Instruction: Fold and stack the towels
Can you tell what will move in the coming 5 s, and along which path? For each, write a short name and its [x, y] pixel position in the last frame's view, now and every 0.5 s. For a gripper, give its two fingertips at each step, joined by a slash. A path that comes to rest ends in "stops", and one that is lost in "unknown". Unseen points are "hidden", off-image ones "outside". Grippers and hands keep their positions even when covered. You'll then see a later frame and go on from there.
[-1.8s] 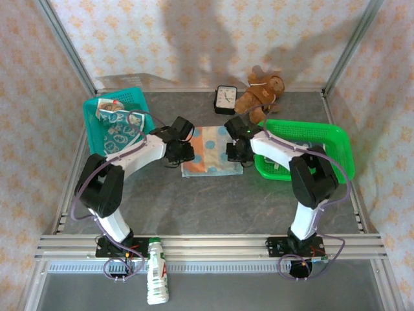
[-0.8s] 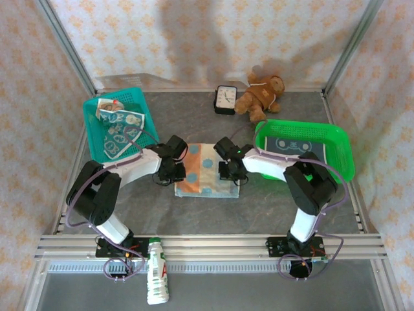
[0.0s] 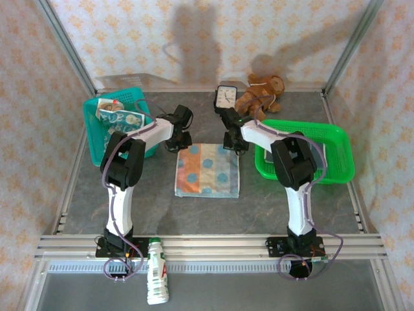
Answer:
robot's left gripper: [181, 147]/[183, 147] [177, 146]/[181, 145] [173, 144]/[179, 143] [174, 146]/[179, 145] [178, 144]/[178, 144] [176, 132]/[176, 132] [169, 157]/[170, 156] [167, 171]/[177, 168] [166, 174]/[173, 172] [168, 175]/[173, 173] [171, 172]/[171, 172]
robot's right gripper: [234, 147]/[234, 147] [232, 145]/[235, 146] [234, 143]/[239, 145] [233, 144]/[238, 145] [235, 144]/[235, 144] [234, 130]/[234, 130] [232, 157]/[233, 157] [231, 164]/[237, 165] [229, 169]/[235, 171] [230, 173]/[236, 174] [235, 173]/[235, 173]

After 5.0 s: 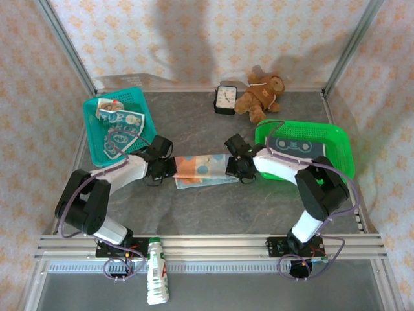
striped towel with blue dots: [205, 170] [205, 172] [206, 173] [207, 173] [203, 173] [194, 176] [192, 176] [194, 176] [219, 162] [252, 145] [272, 143]
robot's left gripper: [171, 172]/[171, 172] [174, 173]/[174, 173] [175, 189]/[175, 189] [171, 183]/[180, 180] [170, 180]/[174, 179] [159, 185]/[163, 184] [161, 185]/[165, 184] [161, 185]/[167, 183] [157, 164]/[175, 158] [156, 161]/[178, 154] [156, 158]/[178, 151]
robot's right gripper: [235, 173]/[235, 173] [241, 164]/[241, 164] [240, 172]/[240, 172] [236, 171]/[244, 171] [227, 163]/[237, 164] [214, 167]/[225, 168] [213, 172]/[223, 172] [215, 173]/[215, 173] [238, 147]/[238, 147] [271, 134]/[271, 134] [300, 134]/[300, 134]

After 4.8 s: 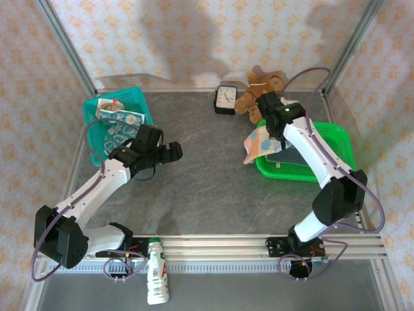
striped towel with blue dots: [268, 141] [278, 145] [288, 149] [289, 148] [289, 146] [290, 146] [291, 149] stops
robot's left gripper: [155, 158]/[177, 151] [156, 157]/[178, 151] [154, 157]/[176, 150] [155, 157]/[177, 151] [155, 157]/[177, 151] [155, 158]/[177, 151] [156, 158]/[178, 152] [155, 159]/[177, 153] [142, 145]/[165, 138] [118, 131]/[138, 122] [122, 133]/[137, 125]
robot's right gripper: [291, 132]/[291, 132] [305, 135]/[306, 135] [307, 138]/[307, 138] [306, 133]/[306, 133] [308, 130]/[308, 130] [310, 130]/[310, 130] [307, 136]/[307, 136] [301, 135]/[316, 136] [292, 126]/[316, 131] [263, 113]/[287, 119] [252, 116]/[275, 122]

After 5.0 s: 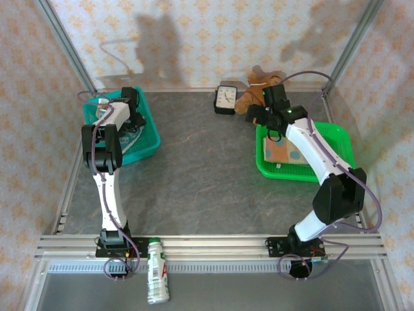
teal rabbit-print towel: [120, 127] [138, 111] [156, 95] [190, 111] [189, 134] [177, 133] [190, 142] [210, 140] stops
robot's left gripper: [122, 133]/[137, 125] [124, 118]/[124, 118] [138, 80]/[138, 80] [192, 102]/[193, 102] [195, 124]/[195, 124] [182, 124]/[182, 124] [199, 131]/[201, 131] [193, 122]/[207, 121] [189, 152]/[199, 150] [203, 159]/[209, 156] [203, 164]/[203, 164]
robot's right gripper: [252, 116]/[275, 122] [251, 112]/[274, 118] [243, 111]/[266, 118] [242, 115]/[265, 122] [242, 116]/[264, 123] [238, 119]/[260, 125] [237, 119]/[260, 125] [238, 124]/[260, 130] [227, 135]/[246, 138] stops

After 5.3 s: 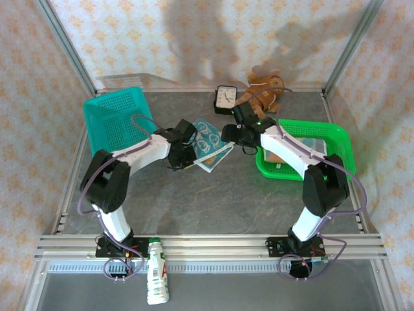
teal rabbit-print towel: [206, 144] [200, 149] [197, 152] [198, 150] [199, 147] [201, 144] [200, 118] [198, 95] [193, 97] [200, 112] [204, 122]
robot's left gripper: [189, 164]/[189, 164] [175, 174]/[175, 174] [175, 174]/[175, 174] [175, 174]/[175, 174] [175, 171]/[175, 171] [174, 121]/[174, 121] [162, 78]/[162, 78] [157, 60]/[157, 60] [148, 62]/[149, 62] [148, 83]/[148, 83] [163, 84]/[163, 84]
robot's right gripper: [227, 136]/[243, 139] [223, 150]/[229, 152] [226, 151]/[232, 154] [227, 153]/[229, 154] [228, 150]/[228, 150] [231, 109]/[231, 109] [237, 65]/[237, 65] [236, 45]/[236, 45] [238, 49]/[238, 49] [249, 64]/[249, 64] [243, 71]/[243, 71]

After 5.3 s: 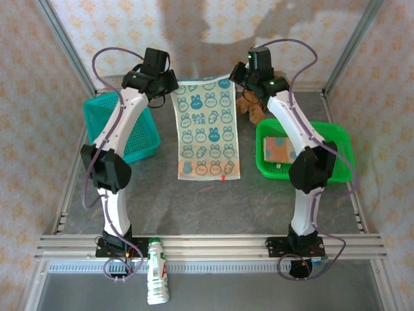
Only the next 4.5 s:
teal rabbit-print towel: [207, 128] [207, 136] [207, 143] [207, 145] [207, 146] stops
robot's left gripper: [169, 85]/[169, 85] [174, 108]/[174, 108] [176, 129]/[176, 129] [179, 151]/[179, 151] [178, 150]/[178, 149] [179, 165]/[179, 165] [180, 172]/[180, 172] [179, 174]/[184, 172] [176, 165]/[184, 162] [189, 157]/[190, 156]
robot's right gripper: [235, 72]/[235, 72] [232, 101]/[232, 101] [238, 124]/[238, 124] [238, 138]/[238, 138] [240, 140]/[240, 140] [237, 150]/[237, 150] [239, 158]/[239, 158] [237, 160]/[240, 160] [232, 153]/[237, 153] [225, 149]/[226, 149]

